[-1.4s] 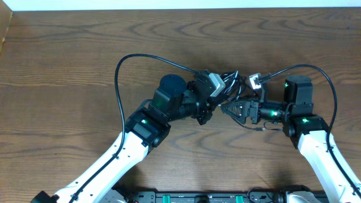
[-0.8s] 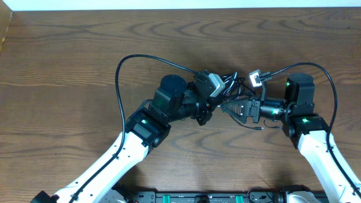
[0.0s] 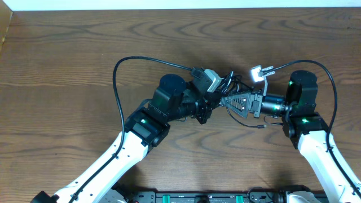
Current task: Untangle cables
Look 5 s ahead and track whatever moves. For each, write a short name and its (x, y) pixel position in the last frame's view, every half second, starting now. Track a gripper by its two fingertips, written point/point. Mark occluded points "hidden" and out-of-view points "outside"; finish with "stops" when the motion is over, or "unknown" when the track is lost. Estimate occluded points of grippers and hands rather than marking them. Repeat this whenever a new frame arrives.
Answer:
black cable: (232, 91) (226, 90) (220, 88) (215, 87) (217, 88) (224, 89) (230, 90) (233, 91) (234, 90) (235, 85) (236, 82)
white cable: (226, 86) (221, 86) (216, 85) (212, 85) (214, 86) (220, 87) (227, 87) (231, 88) (232, 85) (232, 82) (232, 79)
robot's left gripper: (226, 94)/(227, 95) (222, 91)/(223, 92) (212, 87)/(213, 88) (210, 88)/(211, 88) (212, 90)/(213, 91) (219, 89)/(220, 90) (226, 95)/(227, 96) (233, 100)/(233, 101) (233, 101)/(234, 102) (231, 100)/(233, 102) (227, 93)/(237, 111)
robot's right gripper: (222, 100)/(227, 95) (228, 94)/(233, 89) (229, 92)/(232, 91) (230, 91)/(231, 87) (230, 89)/(231, 87) (230, 88)/(231, 86) (230, 87)/(232, 85) (231, 84)/(233, 83) (227, 85)/(229, 82) (223, 86)/(223, 86) (234, 79)/(234, 79)

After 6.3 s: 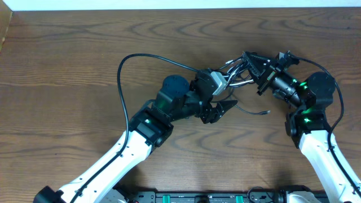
black cable: (237, 78) (238, 77) (236, 77) (235, 78) (235, 80) (236, 75) (236, 73) (235, 72) (233, 73) (229, 71) (221, 70)
white cable: (235, 74) (237, 75) (235, 73) (234, 72) (235, 73) (237, 71) (237, 73) (236, 76) (234, 78) (231, 76) (223, 75)
robot's left gripper: (226, 84)/(237, 102) (231, 87)/(237, 96) (226, 78)/(240, 96) (229, 80)/(230, 82) (227, 81)/(228, 82) (219, 78)/(220, 79) (216, 77)/(217, 78) (211, 74)/(212, 75) (208, 72)/(209, 73) (207, 66)/(208, 67) (203, 62)/(204, 63)
robot's right gripper: (243, 55)/(243, 56) (243, 55)/(243, 55) (243, 55)/(243, 55) (241, 58)/(241, 58) (245, 59)/(244, 60) (247, 64)/(247, 65) (249, 72)/(249, 72) (246, 82)/(246, 82) (245, 88)/(245, 88) (244, 87)/(244, 87) (229, 90)/(229, 90)

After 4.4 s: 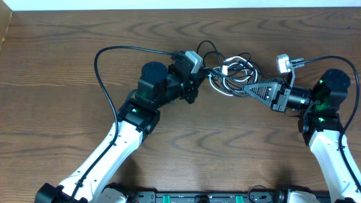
black cable: (231, 72) (222, 69) (217, 72) (214, 76) (202, 83) (193, 77) (182, 71) (199, 90) (206, 97) stops
white cable: (232, 77) (224, 75) (218, 78) (214, 78) (204, 75) (195, 68) (182, 61) (202, 81) (212, 89) stops
robot's left gripper: (207, 68)/(208, 69) (204, 61)/(205, 62) (198, 61)/(200, 62) (196, 60)/(198, 61) (186, 54)/(187, 54) (169, 47)/(170, 47) (172, 51)/(173, 52) (199, 73)/(200, 73) (210, 79)/(211, 80) stops
robot's right gripper: (245, 88)/(245, 88) (231, 89)/(231, 89) (225, 98)/(225, 98) (224, 102)/(224, 101) (222, 106)/(223, 105) (223, 109)/(233, 109) (220, 110)/(227, 100) (228, 82)/(244, 73) (231, 84)/(247, 75) (220, 96)/(233, 83) (224, 90)/(227, 87)

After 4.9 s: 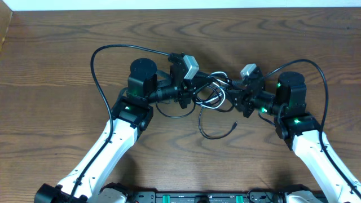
black cable: (208, 99) (207, 98) (201, 95) (199, 96) (199, 96) (205, 93) (212, 89) (217, 87) (218, 88) (214, 89) (210, 90)
white cable: (213, 91) (208, 89) (201, 85) (200, 84) (201, 83) (208, 85) (216, 85) (221, 84) (220, 83) (213, 86) (206, 89)
robot's left gripper: (212, 78)/(213, 79) (206, 68)/(206, 69) (188, 64)/(189, 65) (181, 68)/(182, 69) (177, 75)/(178, 75) (180, 71)/(181, 71) (198, 66)/(198, 66) (205, 65)/(206, 65) stops
robot's right gripper: (223, 91)/(228, 86) (223, 93)/(223, 93) (219, 95)/(219, 95) (218, 89)/(218, 89) (228, 80)/(228, 80) (235, 88)/(235, 88) (239, 94)/(239, 94) (242, 96)/(242, 96) (243, 100)/(244, 100) stops

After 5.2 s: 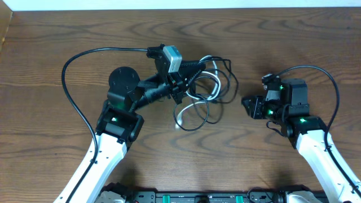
black cable: (209, 90) (207, 91) (205, 92) (206, 95) (208, 100) (207, 101) (206, 103) (203, 99) (199, 95) (199, 94) (204, 100)
white cable: (203, 90) (202, 92) (201, 93) (202, 96) (205, 101) (204, 102) (203, 104) (201, 102) (198, 100) (198, 99) (203, 103)
robot's left gripper: (204, 63)/(205, 64) (204, 63)/(204, 64) (201, 65)/(202, 66) (204, 66)/(205, 67) (208, 74)/(209, 75) (207, 80)/(208, 80) (206, 80)/(207, 81) (197, 67)/(198, 67) (194, 63)/(195, 64) (194, 64)/(195, 63) (207, 72)/(208, 72)
robot's right gripper: (242, 100)/(252, 100) (233, 102)/(248, 102) (224, 102)/(234, 97) (232, 93)/(241, 89) (241, 88)/(255, 87) (245, 79)/(261, 80) (235, 87)/(251, 88) (221, 98)/(232, 98) (214, 97)/(223, 100) (205, 98)/(213, 103) (208, 91)/(215, 93)

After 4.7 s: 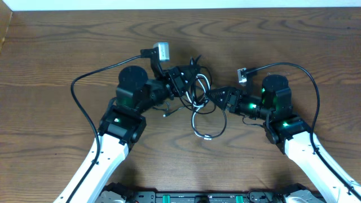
black cable: (199, 95) (208, 104) (214, 100) (221, 98) (227, 98) (226, 95) (224, 94) (222, 94) (219, 95) (217, 97) (216, 100)
white cable: (198, 100) (206, 105) (216, 101) (225, 98) (230, 96) (229, 93) (228, 92) (227, 92) (226, 92) (224, 93) (223, 95)
robot's left gripper: (199, 67)/(200, 67) (212, 73)/(213, 73) (213, 71)/(214, 71) (183, 76)/(201, 76) (184, 87)/(204, 89) (199, 96)/(220, 103) (204, 99)/(221, 114) (210, 94)/(220, 120) (214, 92)/(219, 116) (220, 94)/(223, 116) (223, 102)/(225, 113)
robot's right gripper: (206, 93)/(215, 97) (209, 91)/(214, 93) (215, 92)/(215, 92) (230, 88)/(230, 88) (230, 83)/(230, 83) (230, 81)/(230, 81) (229, 82)/(229, 82) (229, 82)/(229, 82) (227, 84)/(227, 84) (225, 89)/(225, 89) (224, 90)/(224, 90)

